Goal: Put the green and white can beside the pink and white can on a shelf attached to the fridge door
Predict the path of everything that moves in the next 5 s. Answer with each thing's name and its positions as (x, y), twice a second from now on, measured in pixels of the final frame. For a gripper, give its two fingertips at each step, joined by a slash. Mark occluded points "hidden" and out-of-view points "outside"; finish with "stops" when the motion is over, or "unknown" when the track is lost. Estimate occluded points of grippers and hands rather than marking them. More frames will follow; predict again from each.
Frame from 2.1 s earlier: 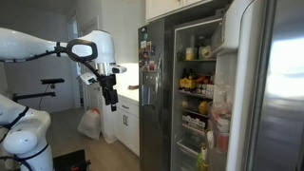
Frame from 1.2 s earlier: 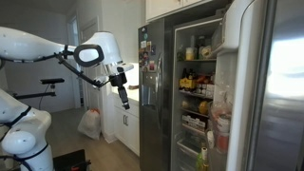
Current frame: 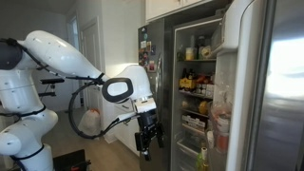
gripper: (150, 159)/(162, 147) outside outside outside outside outside outside outside outside outside outside

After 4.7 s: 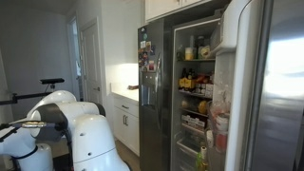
green and white can: hidden hidden hidden hidden hidden hidden (155, 163) (157, 152) (160, 134) (165, 116) (173, 106)
gripper: outside outside outside outside outside outside outside/(154, 169) (151, 155)/(154, 140) (158, 134)/(158, 122) (165, 115)/(162, 106) (175, 104)/(171, 97)

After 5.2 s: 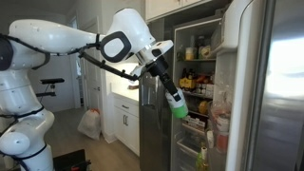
green and white can: (177, 103) (183, 102) (186, 102) (192, 103) (199, 101) (208, 100) (213, 102) (216, 104) (220, 106) stops
gripper: (179, 100)/(175, 94) (187, 98)/(181, 93) (187, 100)/(181, 95) (194, 102)/(187, 97) (202, 96)/(195, 93) (213, 95)/(204, 92) (216, 97)/(207, 94) (219, 99)/(210, 96) (226, 104)/(216, 101) stops

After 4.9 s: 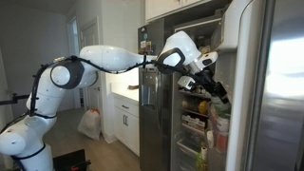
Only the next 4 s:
green and white can: (220, 106) (220, 110) (220, 115) (220, 117) stops
gripper: (227, 102)/(218, 99) (228, 107)/(219, 103) (228, 112)/(219, 108) (228, 112)/(220, 108) (231, 110)/(219, 105) (232, 107)/(220, 102) (226, 101)/(215, 97) (202, 80)/(192, 78) (182, 69)/(173, 68)

